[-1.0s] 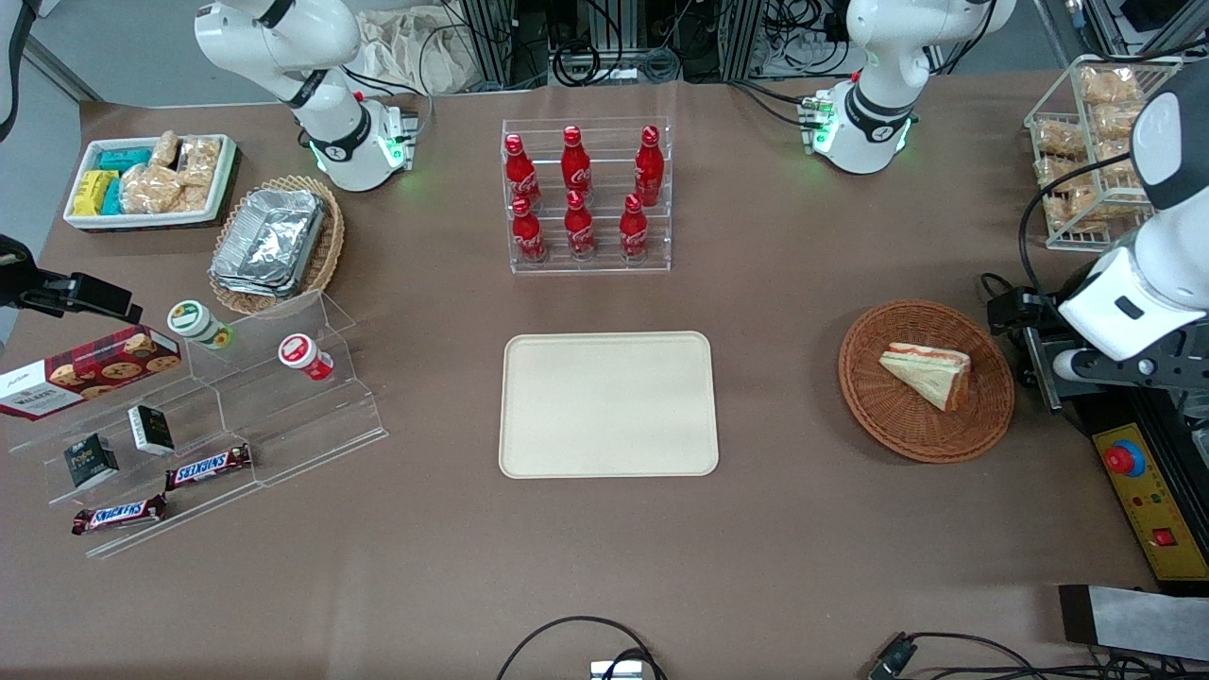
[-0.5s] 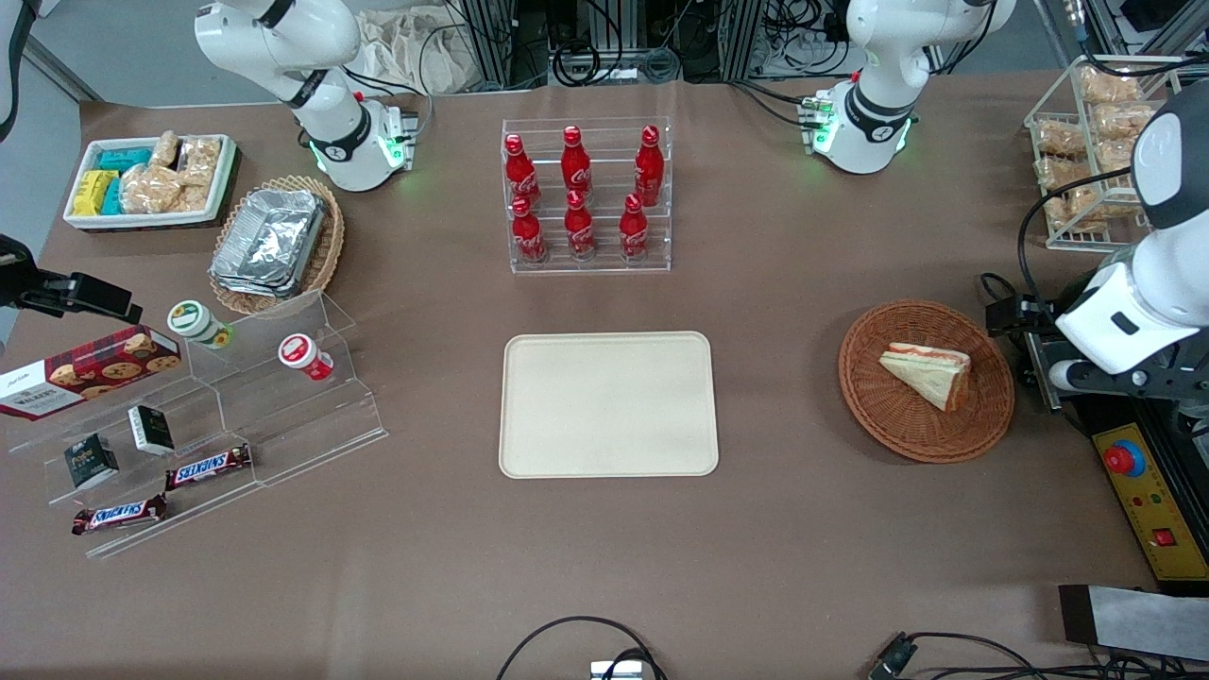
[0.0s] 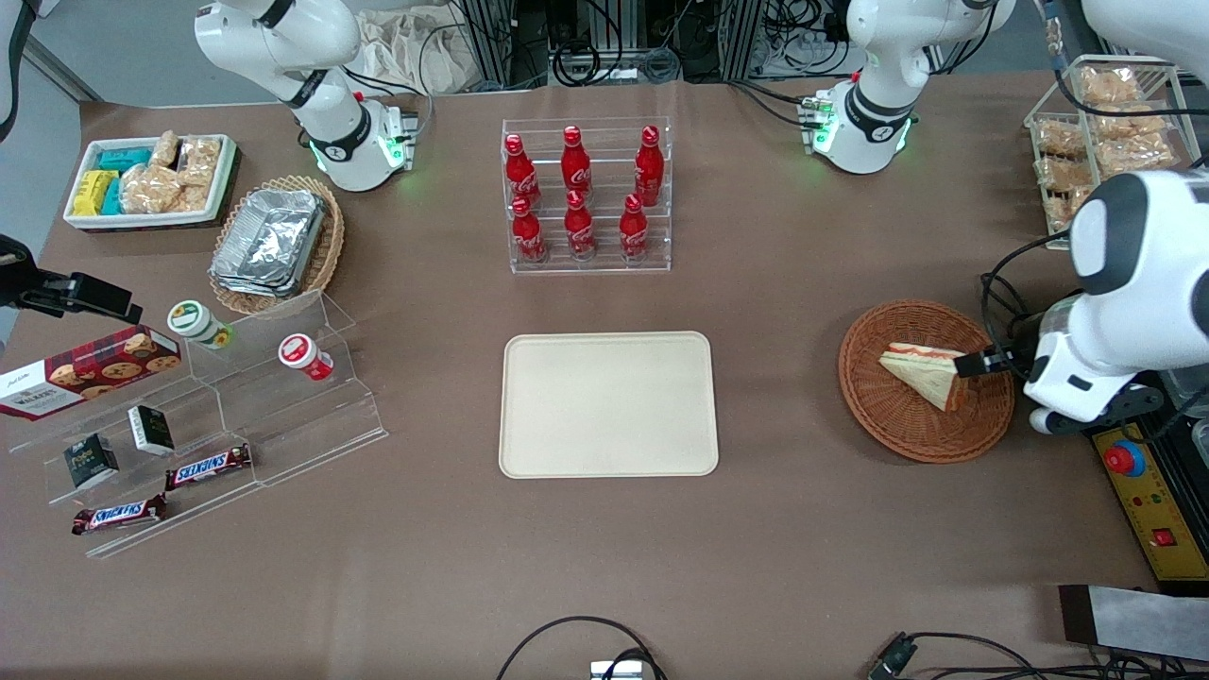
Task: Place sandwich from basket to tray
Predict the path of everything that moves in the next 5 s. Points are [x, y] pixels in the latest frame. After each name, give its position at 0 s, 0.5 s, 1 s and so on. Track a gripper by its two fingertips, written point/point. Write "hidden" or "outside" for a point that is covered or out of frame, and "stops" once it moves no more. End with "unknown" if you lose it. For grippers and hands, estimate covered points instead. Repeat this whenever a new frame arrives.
triangular sandwich: [929, 372] [929, 372] [929, 372] [928, 371] [928, 369] [928, 366] [936, 359] [952, 361] hidden hidden hidden
gripper: [965, 365]/[1027, 348] [943, 384]/[990, 353] [936, 385]/[976, 355] [933, 379]/[971, 348] [932, 379]/[964, 352] [937, 372]/[952, 360] [952, 368]/[964, 359] [958, 367]/[969, 362] [849, 362]/[861, 361] [705, 398]/[716, 398] [662, 407]/[675, 408]

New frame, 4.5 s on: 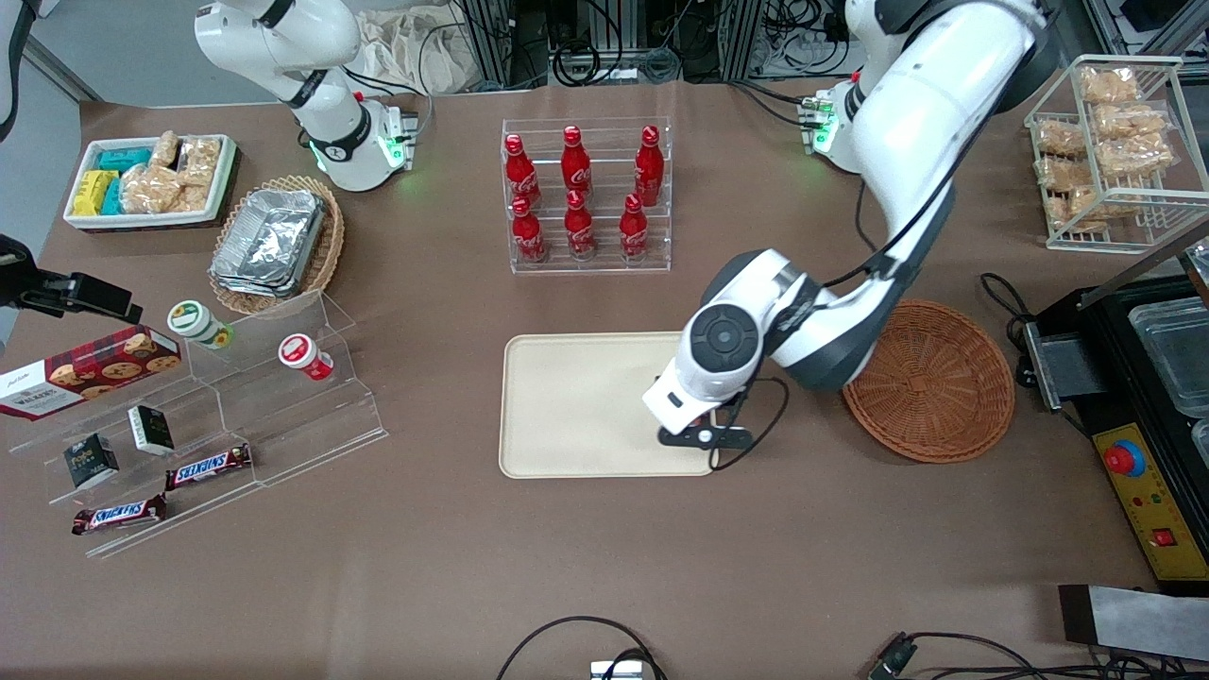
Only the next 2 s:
gripper: [696, 399]/[707, 399] [660, 407]/[676, 408] [675, 399]/[726, 400] [752, 360]/[812, 360] [868, 340]/[935, 342]

